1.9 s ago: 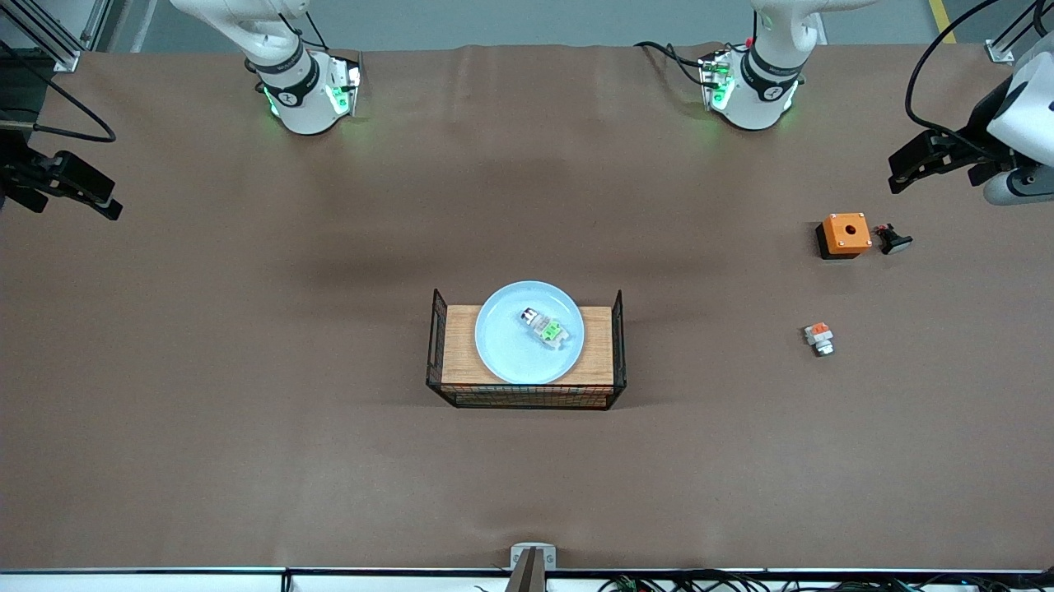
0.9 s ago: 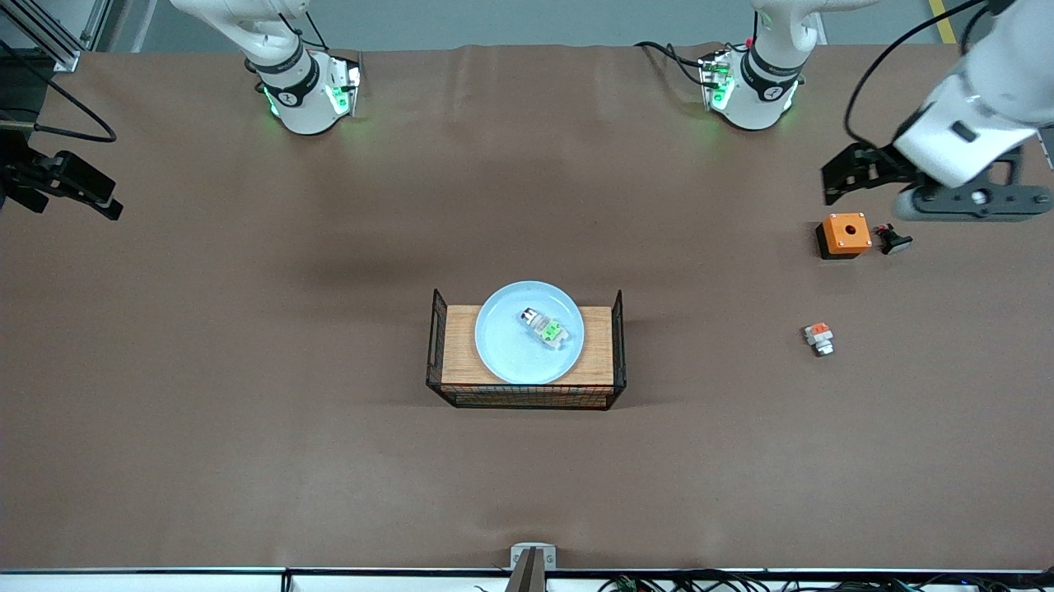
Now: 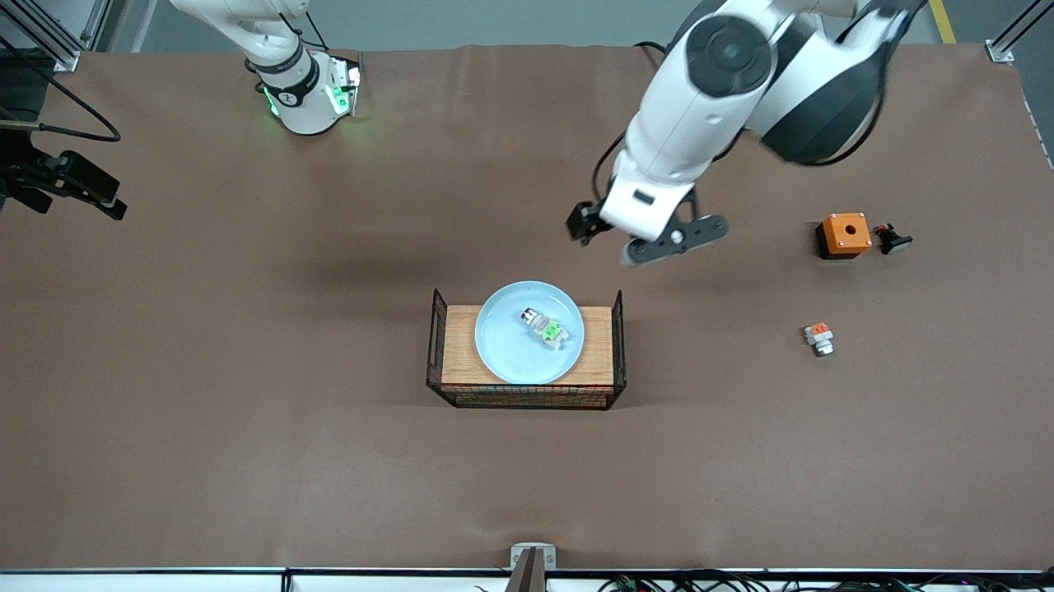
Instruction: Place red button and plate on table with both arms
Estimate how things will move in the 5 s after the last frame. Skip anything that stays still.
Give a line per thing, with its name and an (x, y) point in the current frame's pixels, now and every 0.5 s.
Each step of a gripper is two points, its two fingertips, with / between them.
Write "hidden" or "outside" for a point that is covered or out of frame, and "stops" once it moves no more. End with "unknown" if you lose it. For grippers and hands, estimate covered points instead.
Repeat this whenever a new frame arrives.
white and green push button: (545, 327) (545, 327) (545, 327) (545, 327) (544, 329) (557, 321) (673, 299) (800, 301) (843, 314) (858, 327) (872, 342)
robot's left gripper: (585, 239)/(639, 223) (536, 295)/(583, 272) (525, 325)/(567, 299) (526, 336)/(564, 308) (536, 339)/(559, 322) (555, 331)/(573, 318) (660, 305)/(681, 290) (796, 312)/(819, 299) (837, 324)/(858, 313) (845, 335)/(864, 327) (863, 350)/(882, 346)
robot's right gripper: (51, 207)/(121, 214) (57, 207)/(126, 214) (115, 216)/(176, 232) (146, 219)/(203, 235) (239, 193)/(288, 221) (332, 163)/(371, 202) (417, 164)/(442, 206) (479, 190)/(494, 233) (516, 223)/(527, 267) (520, 245)/(529, 286) (520, 256)/(528, 289)

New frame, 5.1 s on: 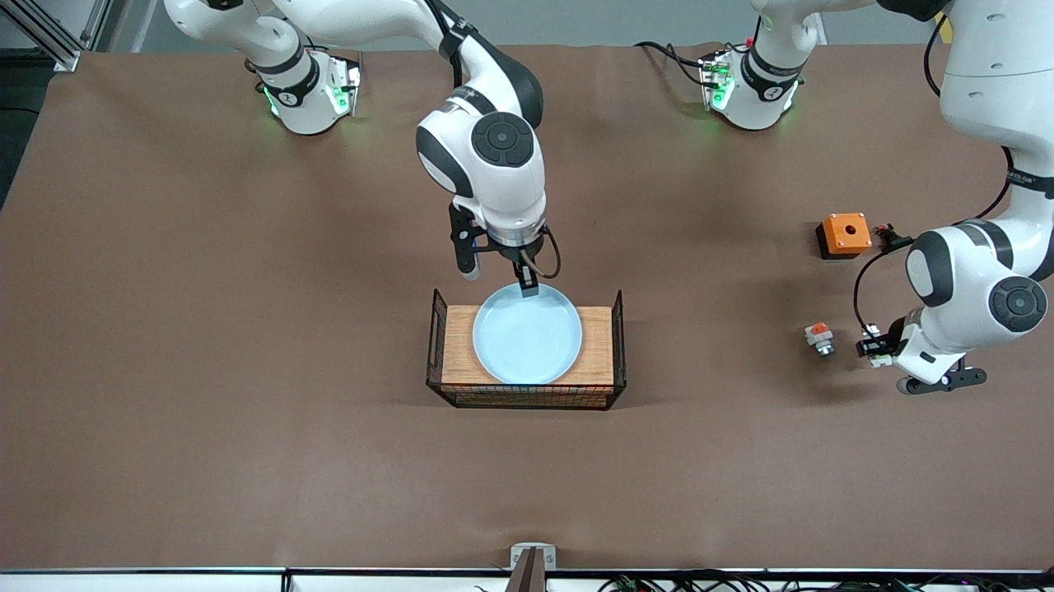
light blue plate: (527, 332) (527, 332) (528, 333) (534, 337) (533, 336) (525, 326) (495, 290) (380, 296) (266, 313) (232, 333) (237, 337)
robot's left gripper: (865, 352)/(885, 348) (864, 358)/(883, 355) (860, 364)/(881, 361) (867, 368)/(915, 362) (893, 321)/(950, 316) (925, 280)/(991, 276) (936, 250)/(1005, 240) (931, 235)/(1003, 227) (906, 197)/(980, 191) (900, 178)/(973, 171) (890, 176)/(964, 169)
robot's right gripper: (521, 259)/(528, 291) (513, 276)/(518, 304) (519, 286)/(522, 298) (523, 293)/(523, 294) (523, 292)/(524, 293) (516, 277)/(517, 279) (478, 235)/(479, 236) (336, 247)/(337, 248) (204, 285)/(206, 286) (174, 319)/(175, 320) (187, 329)/(188, 329)

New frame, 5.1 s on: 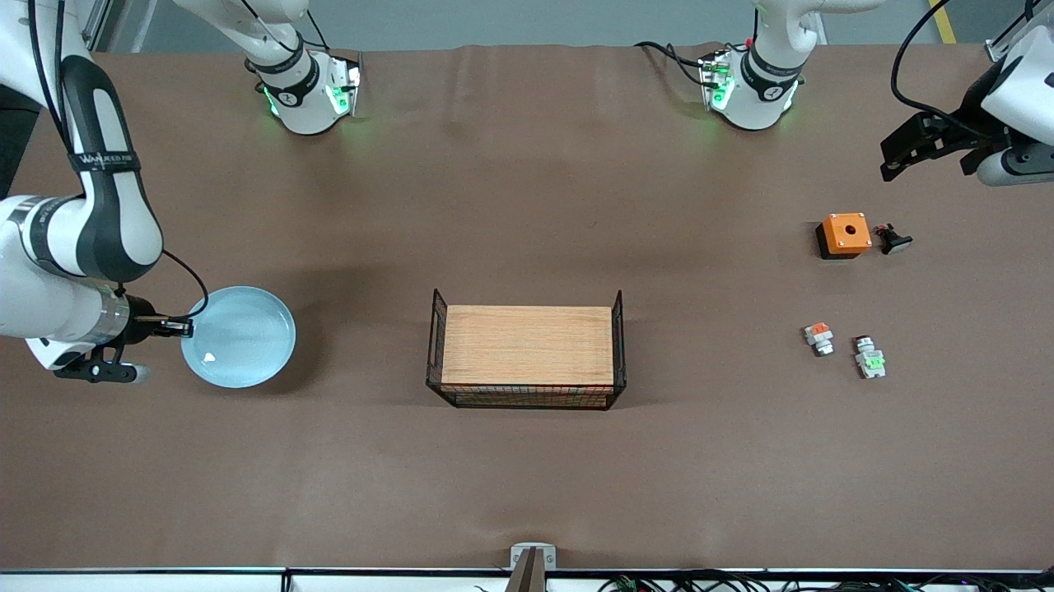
robot's right gripper: (186, 331)/(187, 331) (195, 336)/(196, 336) (206, 340)/(207, 340) (208, 345)/(216, 344) (178, 345)/(218, 343) (163, 315)/(213, 317) (112, 256)/(173, 259) (77, 232)/(144, 235) (60, 227)/(128, 232) (51, 223)/(121, 227) (45, 223)/(116, 227)

